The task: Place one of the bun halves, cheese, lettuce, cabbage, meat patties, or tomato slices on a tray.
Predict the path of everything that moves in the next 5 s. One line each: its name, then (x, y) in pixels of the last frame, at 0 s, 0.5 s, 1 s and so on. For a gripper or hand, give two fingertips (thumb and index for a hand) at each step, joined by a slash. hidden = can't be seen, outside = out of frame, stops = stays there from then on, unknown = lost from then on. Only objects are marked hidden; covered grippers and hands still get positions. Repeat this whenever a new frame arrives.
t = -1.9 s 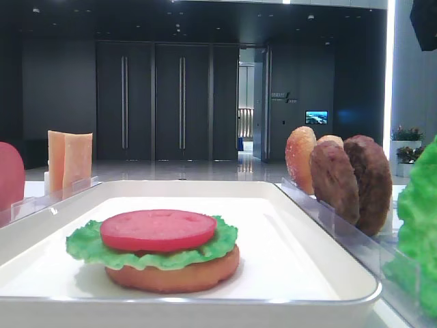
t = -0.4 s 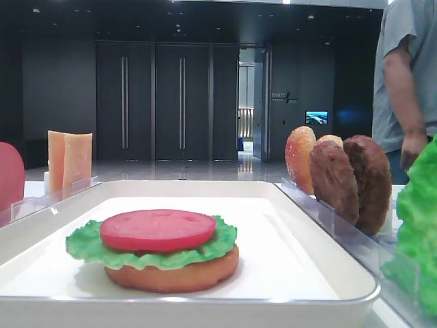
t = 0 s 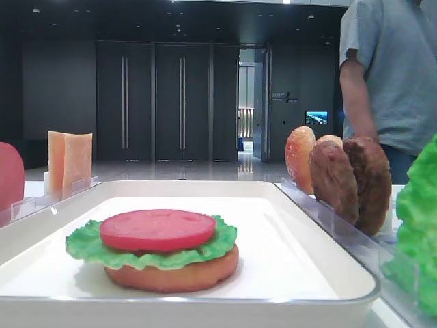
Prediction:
human hand: (379, 171)/(370, 183) outside (403, 172)/(388, 184) (408, 178)/(396, 189) (412, 181)/(401, 191) outside outside (403, 181)/(415, 191) (399, 181)/(410, 191) outside outside
robot's right gripper: outside outside outside outside/(384, 4) (309, 52)/(356, 54) (292, 91)/(340, 94) (289, 109)/(336, 111) (284, 119)/(331, 121) (288, 136)/(334, 135) (291, 142)/(337, 141) (292, 150)/(338, 149)

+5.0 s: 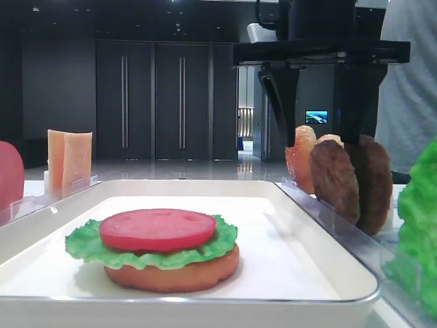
brown meat patty: (335, 184) (335, 184) (335, 184) (335, 184) (339, 184) (343, 184) (341, 177) (333, 138) (285, 78) (213, 104) (120, 92)
robot's right gripper: (292, 150)/(338, 149) (292, 150)/(338, 149) (292, 150)/(338, 149) (293, 167)/(339, 164) (302, 166)/(340, 163) (327, 162)/(337, 161) (325, 163)/(335, 161) (317, 108)/(327, 108) (274, 43)/(285, 47) (210, 67)/(222, 76) (128, 46)/(138, 58)

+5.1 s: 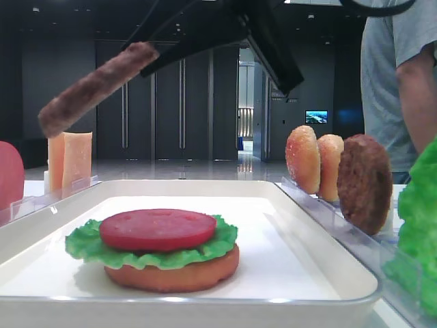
brown meat patty: (98, 89) (114, 124) (131, 159) (137, 171) (142, 183) (147, 194) (151, 205) (155, 216) stops
robot's right gripper: (123, 64)/(133, 77) (170, 99)/(178, 110) (154, 129)/(162, 141) (158, 145)/(166, 157) (165, 157)/(172, 169) (167, 160)/(174, 172) (161, 154)/(189, 194) (195, 145)/(233, 183) (247, 78)/(288, 106) (345, 57)/(388, 65) outside

